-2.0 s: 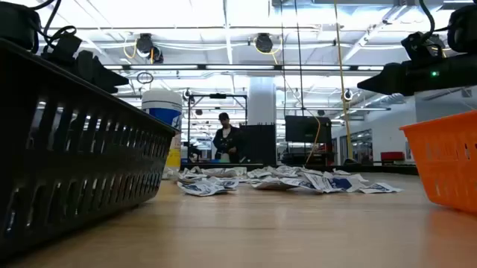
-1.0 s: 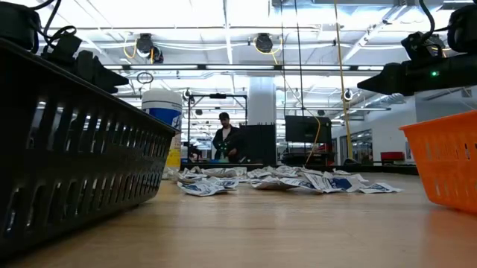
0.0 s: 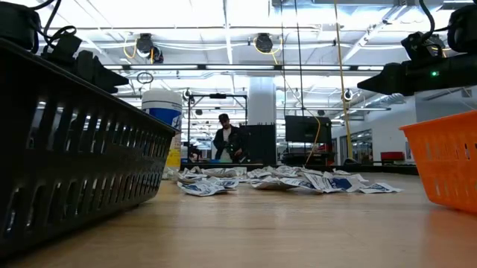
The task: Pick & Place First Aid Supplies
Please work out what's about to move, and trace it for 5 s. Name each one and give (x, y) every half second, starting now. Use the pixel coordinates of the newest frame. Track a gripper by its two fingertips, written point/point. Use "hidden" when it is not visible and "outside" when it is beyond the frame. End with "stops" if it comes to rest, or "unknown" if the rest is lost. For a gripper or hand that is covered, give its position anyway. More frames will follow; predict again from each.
robot's right gripper: (358, 87)/(368, 87) (358, 86)/(368, 86) (358, 85)/(368, 89) (357, 77)/(366, 88) (362, 83)/(376, 90) (358, 82)/(381, 88) (349, 98)/(376, 101) (319, 99)/(347, 107) (317, 91)/(347, 102) (327, 118)/(358, 125) (346, 167)/(375, 163)

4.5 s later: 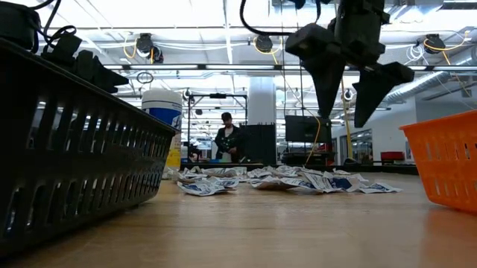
white and blue first aid packet: (380, 188) (377, 185) (374, 182) (368, 179) (361, 165) (359, 108) (402, 91) hidden hidden hidden hidden
robot's right gripper: (327, 118)/(358, 125) (346, 167)/(375, 163) (347, 185)/(369, 180) (358, 183)/(360, 183) (357, 167)/(357, 167) (352, 117)/(352, 117) (398, 102)/(398, 102) outside outside outside outside

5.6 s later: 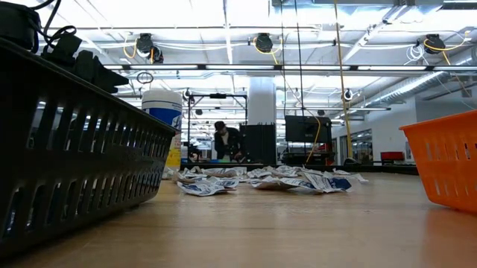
white and blue first aid packet: (331, 183) (331, 183) (331, 183) (331, 183) (331, 183) (331, 183) (332, 184) (345, 160) (363, 130) (376, 106) hidden
robot's right gripper: outside outside (404, 95)/(409, 105) (326, 102)/(330, 113) (325, 135)/(326, 139) (324, 155)/(324, 158) (328, 186)/(327, 185) (330, 187)/(330, 187) (330, 127)/(330, 128) (395, 111)/(395, 111) outside

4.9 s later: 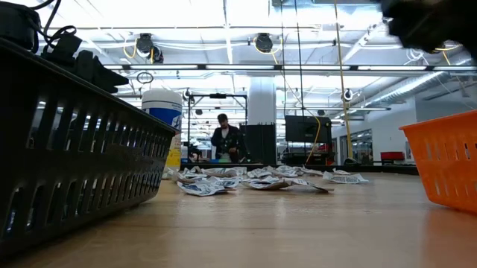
white and blue first aid packet: (309, 186) (309, 186) (309, 186) (309, 186) (309, 186) (309, 186) (309, 186) (309, 186) (310, 187) (314, 188) (320, 177)
robot's right gripper: outside outside outside outside outside (464, 90)/(447, 96) (353, 93)/(347, 99) (312, 113)/(310, 118) (316, 167)/(312, 165) (323, 189)/(320, 185) (318, 185)/(318, 185)

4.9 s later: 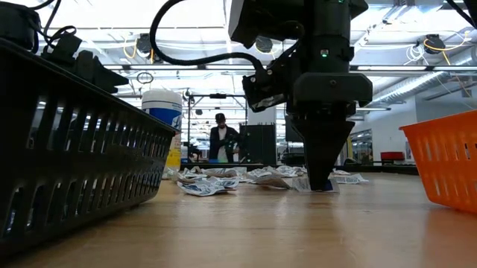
white and blue first aid packet: (315, 185) (340, 144) (356, 119) hidden hidden hidden hidden hidden hidden hidden hidden
robot's right gripper: (317, 187)/(317, 187) (320, 134)/(320, 134) (421, 106)/(421, 106) outside outside outside outside outside (384, 96)/(377, 103) (291, 117)/(293, 120) (274, 165)/(277, 163)

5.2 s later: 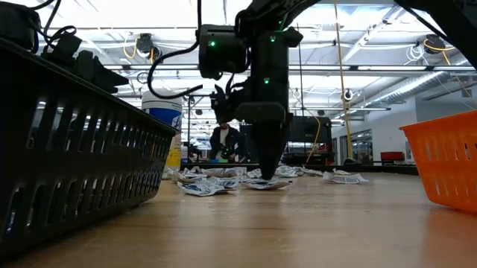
white and blue first aid packet: (262, 180) (262, 181) (259, 179) (283, 148) (307, 116) hidden hidden hidden hidden hidden hidden
robot's right gripper: (272, 177)/(275, 173) (270, 186)/(272, 183) (275, 179)/(275, 179) (286, 135)/(286, 135) (317, 115)/(318, 115) (407, 73)/(407, 73) outside outside outside outside outside

